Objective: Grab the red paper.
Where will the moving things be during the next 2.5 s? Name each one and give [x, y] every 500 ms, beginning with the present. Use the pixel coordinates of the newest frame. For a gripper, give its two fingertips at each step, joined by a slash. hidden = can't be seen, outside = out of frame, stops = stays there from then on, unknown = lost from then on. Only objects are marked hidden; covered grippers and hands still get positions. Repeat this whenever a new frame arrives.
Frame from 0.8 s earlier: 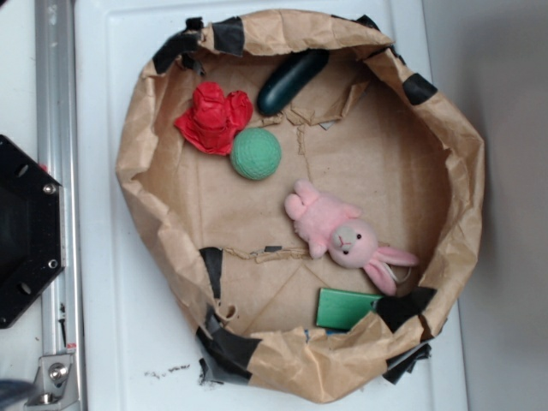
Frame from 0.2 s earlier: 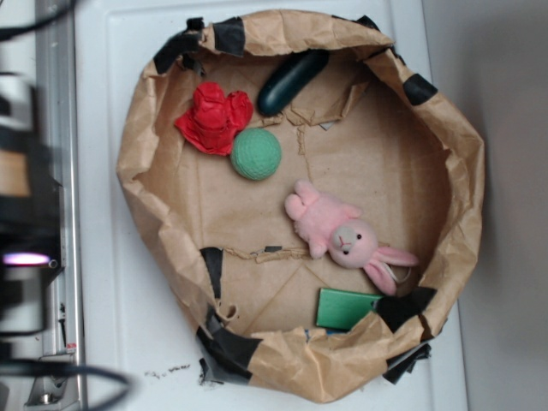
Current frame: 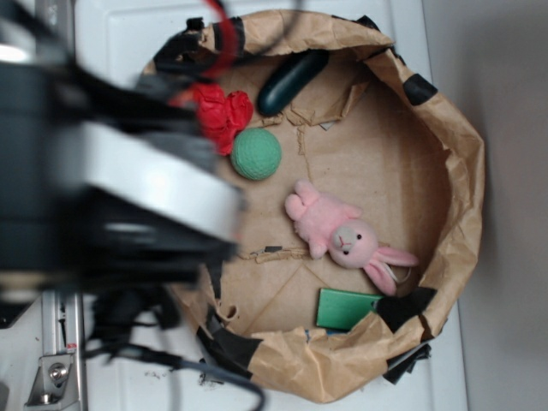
crumpled red paper: [214, 119] hidden hidden [230, 96] hidden hidden
green ball: [256, 153] hidden hidden [267, 154] hidden hidden
dark green toy cucumber: [292, 81] hidden hidden [319, 88] hidden hidden
robot's right gripper: [168, 151]/[146, 263] [234, 117]/[206, 201] [241, 66]/[215, 136] [291, 80]/[255, 138] [287, 82]/[259, 137] [330, 125]/[322, 201]

